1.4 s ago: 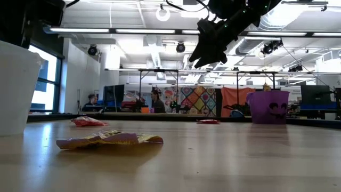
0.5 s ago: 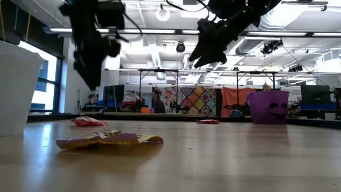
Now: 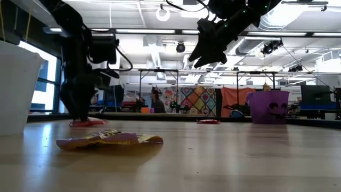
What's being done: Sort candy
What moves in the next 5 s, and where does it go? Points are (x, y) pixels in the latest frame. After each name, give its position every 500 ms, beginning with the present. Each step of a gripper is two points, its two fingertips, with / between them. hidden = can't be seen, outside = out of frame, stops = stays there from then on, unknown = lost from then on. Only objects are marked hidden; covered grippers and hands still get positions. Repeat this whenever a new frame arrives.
red candy packet: (88, 122) (118, 92) (147, 63) (172, 38) (174, 34) hidden hidden hidden hidden hidden hidden
robot's left gripper: (78, 122)/(84, 121) (96, 116)/(97, 115) (157, 62)/(157, 62) (170, 37)/(170, 37) (171, 35)/(171, 33) (168, 42)/(170, 34) (165, 49)/(167, 41) (162, 53)/(164, 45) (161, 54)/(163, 46) (153, 66)/(154, 62) (150, 75)/(150, 75)
robot's right gripper: (190, 61)/(194, 67) (188, 58)/(193, 66) (176, 36)/(181, 49) (171, 28)/(176, 41) (172, 30)/(173, 31) outside outside outside outside outside outside

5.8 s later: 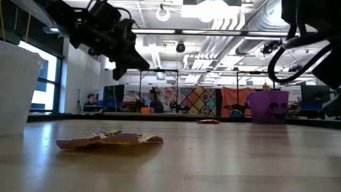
robot's left gripper: (149, 68)/(149, 68) (137, 55)/(137, 55) (136, 52)/(136, 52) (134, 52)/(134, 52) (135, 50)/(135, 50) (143, 25)/(143, 25) (153, 18)/(150, 9) (167, 12)/outside outside outside outside
robot's right gripper: outside outside outside outside outside (200, 58)/(201, 58) outside outside outside outside outside/(169, 3)

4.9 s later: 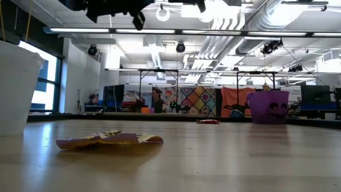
red candy packet: (208, 122) (208, 122) (208, 122) (208, 122) (208, 122) (209, 116) (214, 89) (218, 62) hidden hidden hidden
robot's left gripper: outside (104, 4)/(103, 3) outside outside outside outside (13, 3)/outside (88, 23)/(88, 22) (117, 48)/(117, 48) (127, 57)/(127, 57) (134, 54)/(134, 54)
robot's right gripper: outside/(168, 1) (169, 6)/(174, 16) (173, 13)/(178, 22) (181, 28)/(186, 35) (191, 93)/(197, 96) (202, 123)/(209, 121) (202, 119)/(204, 119) (200, 75)/(201, 76) outside outside outside

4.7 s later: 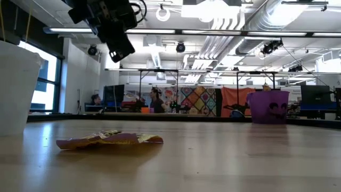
yellow and purple candy packet: (110, 139) (110, 139) (110, 139) (110, 139) (112, 136) (135, 112) (206, 31) (227, 16) (240, 27) (254, 38) (270, 61)
robot's left gripper: (133, 52)/(133, 52) (133, 51)/(132, 50) (129, 48)/(124, 35) (128, 67)/(117, 51) (119, 133)/(103, 134) (116, 127)/(115, 127) (192, 43)/(192, 43) (216, 16)/(216, 16) (215, 9)/(217, 6) outside outside
robot's right gripper: outside outside outside outside outside outside outside outside/(249, 17) outside (242, 22)/(242, 22) (280, 51)/(280, 51)

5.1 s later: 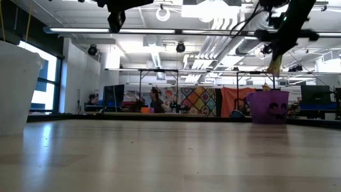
yellow and purple candy packet: (274, 67) (270, 84) hidden hidden hidden hidden hidden hidden hidden hidden hidden
robot's left gripper: outside (153, 9)/(153, 9) (153, 9)/(153, 9) (144, 6)/(144, 6) outside (111, 25)/(111, 25) (92, 35)/(92, 35) (92, 43)/(92, 43) (95, 57)/(95, 57) (95, 60)/(95, 60) (95, 60)/(95, 60)
robot's right gripper: (275, 58)/(275, 58) (271, 76)/(271, 76) (260, 79)/(268, 81) (262, 95)/(263, 95) (226, 62)/(226, 62) (212, 44)/(212, 44) (238, 46)/(238, 46) (249, 49)/(249, 49) (251, 50)/(251, 50) (252, 62)/(252, 62) (252, 40)/(252, 40)

